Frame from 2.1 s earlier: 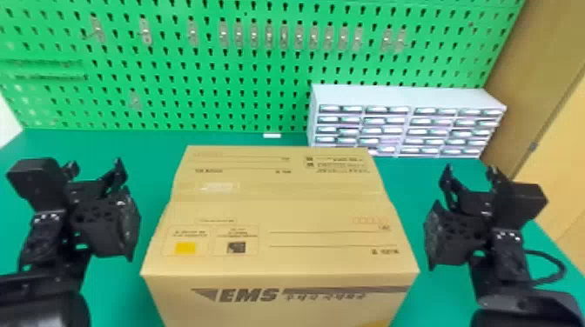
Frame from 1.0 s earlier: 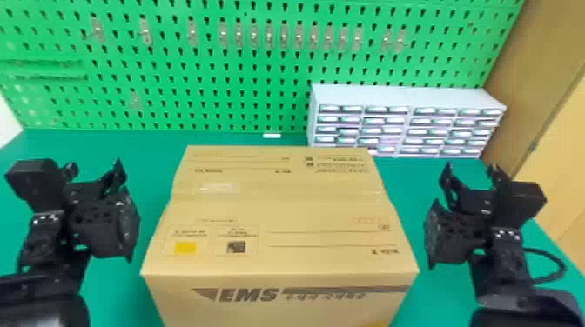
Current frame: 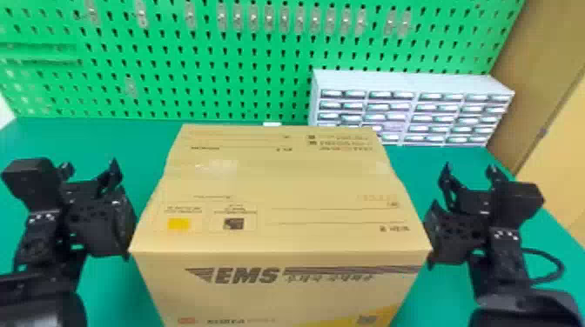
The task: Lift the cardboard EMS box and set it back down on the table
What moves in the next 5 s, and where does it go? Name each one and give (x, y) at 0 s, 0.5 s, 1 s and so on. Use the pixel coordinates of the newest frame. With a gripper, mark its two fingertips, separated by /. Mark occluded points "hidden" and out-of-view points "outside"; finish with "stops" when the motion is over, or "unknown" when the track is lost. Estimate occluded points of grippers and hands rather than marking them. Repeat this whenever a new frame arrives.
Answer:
cardboard EMS box: (280, 230) (280, 222) (280, 219) (280, 218) (280, 218) (280, 218) (279, 218) (277, 211) (276, 199) (276, 171) (276, 162)
left gripper: (69, 164)/(114, 160) (69, 164)/(114, 160) (69, 166)/(114, 161) (64, 166)/(110, 162) (81, 162)/(125, 158) (114, 158)/(155, 157) (127, 158)/(167, 157) (125, 149)/(166, 148) (122, 133)/(163, 133) (115, 102)/(158, 103) (111, 90)/(154, 92)
right gripper: (446, 163)/(491, 165) (446, 163)/(492, 165) (448, 162)/(493, 164) (458, 162)/(504, 164) (442, 154)/(487, 155) (415, 148)/(457, 147) (402, 146)/(442, 144) (402, 139)/(442, 137) (404, 128)/(445, 126) (411, 104)/(455, 102) (413, 92)/(459, 89)

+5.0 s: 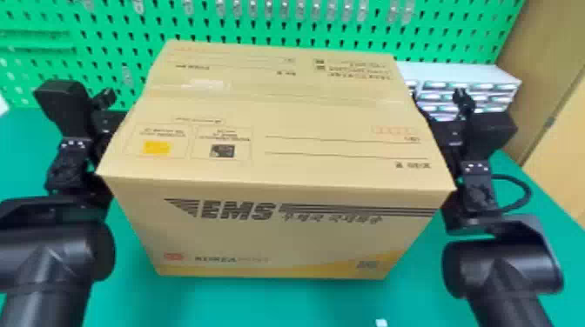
cardboard EMS box: (276, 162) (275, 164) (275, 165) (276, 170) (278, 177) (280, 217) stops
left gripper: (111, 90)/(154, 92) (110, 93)/(154, 94) (110, 95)/(154, 96) (112, 99)/(155, 100) (115, 106)/(158, 106) (122, 132)/(164, 132) (125, 148)/(166, 149) (113, 152)/(154, 151) (90, 154)/(133, 152) (77, 158)/(120, 155) (76, 159)/(120, 155)
right gripper: (413, 92)/(459, 89) (413, 92)/(459, 89) (413, 92)/(459, 89) (413, 96)/(459, 93) (413, 103)/(458, 100) (409, 127)/(453, 122) (406, 143)/(447, 140) (417, 149)/(459, 147) (444, 150)/(490, 151) (462, 157)/(509, 159) (464, 158)/(510, 160)

